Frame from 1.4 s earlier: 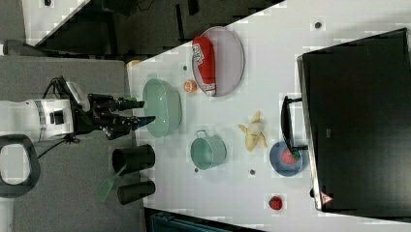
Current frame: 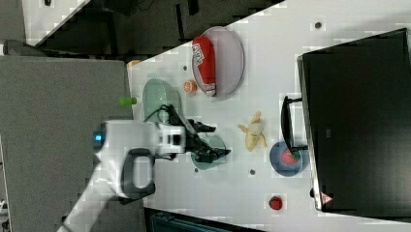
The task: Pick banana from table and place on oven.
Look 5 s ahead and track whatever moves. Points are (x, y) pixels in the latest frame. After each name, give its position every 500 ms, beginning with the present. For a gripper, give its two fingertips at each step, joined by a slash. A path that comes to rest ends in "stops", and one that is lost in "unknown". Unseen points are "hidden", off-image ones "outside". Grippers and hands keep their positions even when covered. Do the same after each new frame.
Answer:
yellow plush peeled banana: (254, 133) (254, 133) (255, 135) (244, 137) (217, 139) (191, 141) (191, 134) (202, 130) (288, 148) (358, 161) (360, 160)
black robot gripper: (216, 129)/(231, 151) (229, 125)/(244, 145) (244, 128)/(257, 144) (240, 131)/(252, 144) (213, 133)/(225, 144) (186, 135)/(199, 143) (188, 131)/(200, 137) (199, 130)/(211, 134) (279, 153)/(290, 159) (328, 169)/(337, 178) (246, 158)/(258, 173)

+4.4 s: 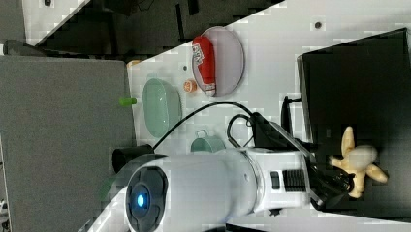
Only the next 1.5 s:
black robot gripper: (344, 172)/(353, 179) (262, 160)/(274, 174) (181, 149)/(195, 170) (109, 138)/(126, 166)

